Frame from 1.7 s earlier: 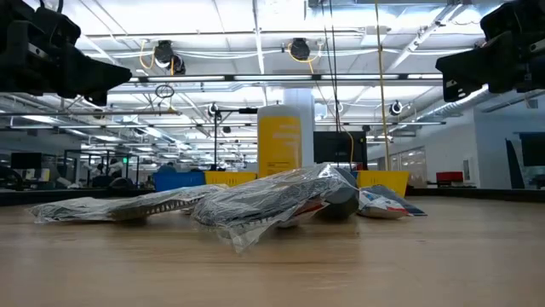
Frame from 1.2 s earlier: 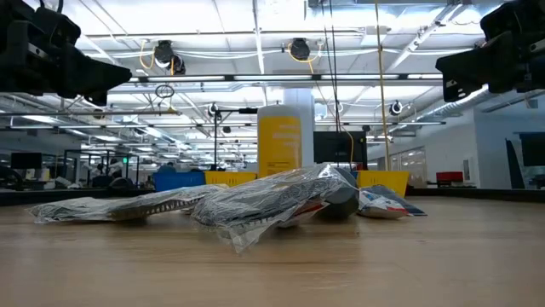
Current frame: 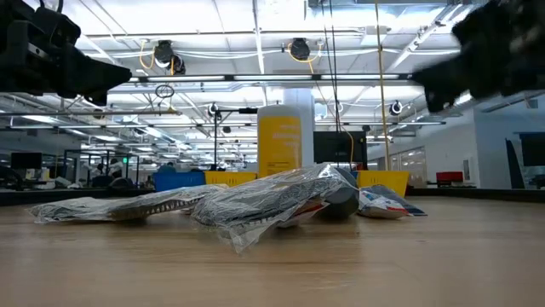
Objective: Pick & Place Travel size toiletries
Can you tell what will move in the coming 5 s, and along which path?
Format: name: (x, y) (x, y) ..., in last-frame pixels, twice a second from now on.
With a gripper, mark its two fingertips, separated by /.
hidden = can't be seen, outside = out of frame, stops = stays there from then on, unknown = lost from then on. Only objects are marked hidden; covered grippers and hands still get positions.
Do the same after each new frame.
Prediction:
dark blue toiletry tube: (393, 200) (394, 201) (396, 201) (399, 203) (415, 205) (370, 120) (364, 138) (368, 157) (370, 171) hidden hidden
robot's right gripper: (412, 82)/(407, 86) (379, 171)/(376, 176) (363, 144)/(377, 151) (369, 188)/(389, 188) (382, 202)/(394, 199) (354, 117)/(358, 118) (365, 144)/(370, 144) (368, 172)/(372, 171) (361, 173)/(370, 173) (338, 115)/(347, 118) (335, 70)/(334, 80)

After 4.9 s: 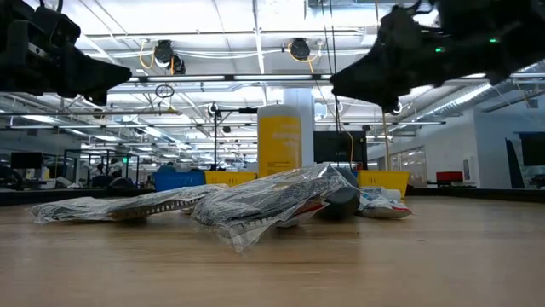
plastic-wrapped dark brush: (92, 209) (92, 209) (92, 209) (92, 209) (82, 203) (72, 197) (163, 145) (198, 147) (194, 165) (192, 166) (188, 162)
robot's left gripper: (132, 73)/(131, 72) (122, 23)/(120, 20) (158, 70)/(158, 68) (152, 157)/(146, 146) (154, 211)/(151, 207) (139, 189)/(138, 189) (199, 117)/(199, 117) (212, 129)/(212, 129) (207, 157)/(207, 157) (199, 153)/(199, 153) (204, 153)/(204, 153)
robot's right gripper: (331, 76)/(333, 85) (322, 101)/(320, 114) (291, 142)/(297, 147) (300, 168)/(307, 170) (300, 169)/(307, 172) stops

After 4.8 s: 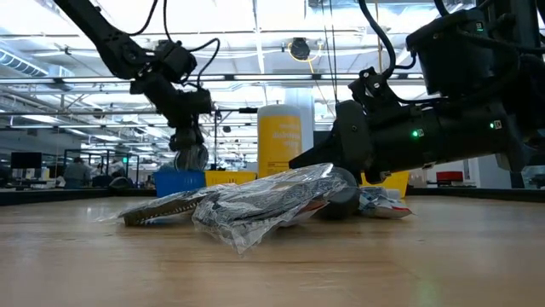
plastic-wrapped dark brush: (191, 159) (184, 166) (178, 171) (178, 172) (179, 174) hidden hidden hidden hidden hidden hidden
plastic-wrapped comb: (176, 205) (176, 205) (176, 205) (176, 205) (176, 205) (175, 205) (173, 205) (171, 205) (169, 205) (160, 211) (159, 211)
robot's left gripper: (206, 142)/(206, 142) (197, 159)/(196, 161) (195, 158)/(195, 158) (191, 162)/(191, 163) (190, 159)/(193, 163) (215, 151)/(218, 151) (258, 123)/(258, 123) (269, 158)/(274, 156) (278, 195)/(292, 188) (264, 195)/(279, 196) (272, 194)/(287, 189)
robot's right gripper: (301, 172)/(308, 174) (301, 172)/(308, 174) (300, 172)/(308, 175) (300, 172)/(308, 175) (300, 172)/(308, 175) (300, 172)/(308, 175) (300, 127)/(307, 130) (378, 113)/(382, 116) (396, 138)/(402, 142) stops

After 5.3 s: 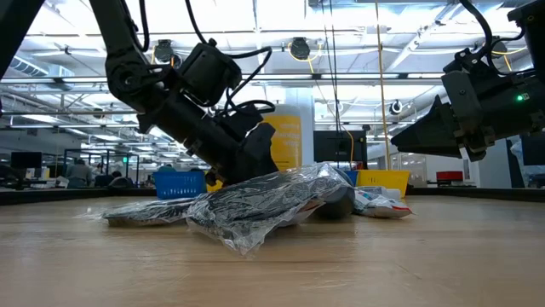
navy DSC tube: hidden hidden hidden hidden (274, 159) (287, 135) (290, 129) (292, 123) (309, 126) (334, 138) (356, 152)
robot's left gripper: (273, 195)/(288, 190) (264, 175)/(279, 170) (267, 196)/(284, 189) (273, 199)/(281, 197) (289, 153)/(290, 153) (300, 118)/(300, 120) (304, 106)/(305, 107) (305, 103)/(306, 103) (301, 106)/(302, 105) (240, 127)/(241, 124) (214, 151)/(222, 144)
robot's right gripper: (396, 137)/(401, 142) (396, 137)/(401, 142) (396, 137)/(401, 142) (392, 133)/(397, 138) (364, 133)/(370, 140) (320, 105)/(324, 121) (316, 96)/(318, 110) (313, 91)/(314, 100) (318, 102)/(320, 107) (367, 86)/(376, 84) (377, 133)/(385, 131)

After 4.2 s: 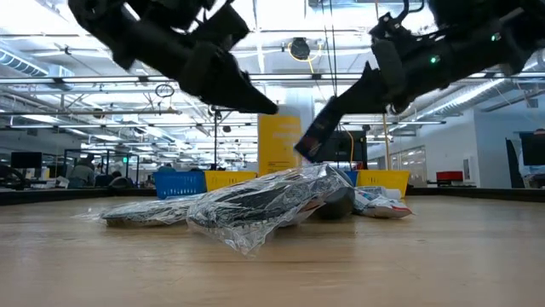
navy DSC tube: (320, 129) (342, 144) (365, 158) (378, 167) hidden hidden hidden hidden hidden hidden hidden
small white tube: (380, 194) (380, 194) (380, 194) (380, 194) (380, 194) (380, 194) (376, 192) (354, 176) (324, 148) (331, 159) (338, 171)
robot's left gripper: (277, 109)/(274, 107) (224, 138)/(229, 127) (215, 158)/(224, 153) (216, 158)/(224, 154) (216, 159)/(225, 155) (215, 175)/(225, 170) (212, 170)/(218, 169) (174, 129)/(189, 129) (151, 165)/(172, 167) (174, 183)/(192, 188) (175, 185)/(193, 189)
robot's right gripper: (334, 103)/(339, 105) (375, 100)/(383, 98) (376, 146)/(384, 143) (372, 156)/(385, 152) (349, 115)/(359, 119) (360, 157)/(360, 156) (378, 200)/(371, 198) (339, 171)/(339, 171) (319, 141)/(321, 141) (333, 144)/(336, 144) (325, 170)/(328, 171)

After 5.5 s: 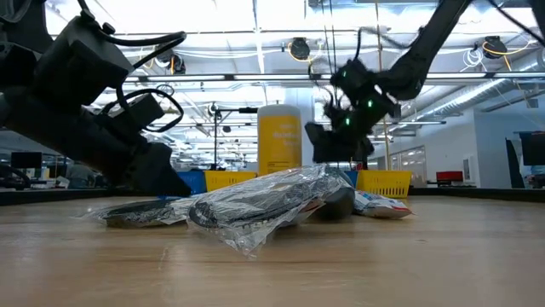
small white and red tube: (299, 212) (299, 212) (299, 212) (295, 212) (285, 211) hidden (229, 140) hidden hidden hidden hidden
dark grey bottle: (330, 193) (330, 193) (330, 193) (336, 193) (351, 193) stops
white, blue and red packet: (381, 206) (381, 206) (381, 206) (385, 206) (393, 206) stops
robot's left gripper: (176, 187)/(192, 192) (197, 175)/(212, 173) (286, 150)/(302, 141) (311, 182)/(338, 181) (272, 205)/(297, 212) (259, 197)/(277, 202) (229, 139)/(243, 141) (230, 165)/(245, 164) (225, 177)/(245, 176) (233, 140)/(253, 136) (217, 131)/(236, 134)
robot's right gripper: (317, 155)/(326, 156) (324, 113)/(330, 114) (364, 139)/(370, 139) (375, 152)/(379, 152) (393, 159)/(396, 160) (395, 155)/(399, 155) stops

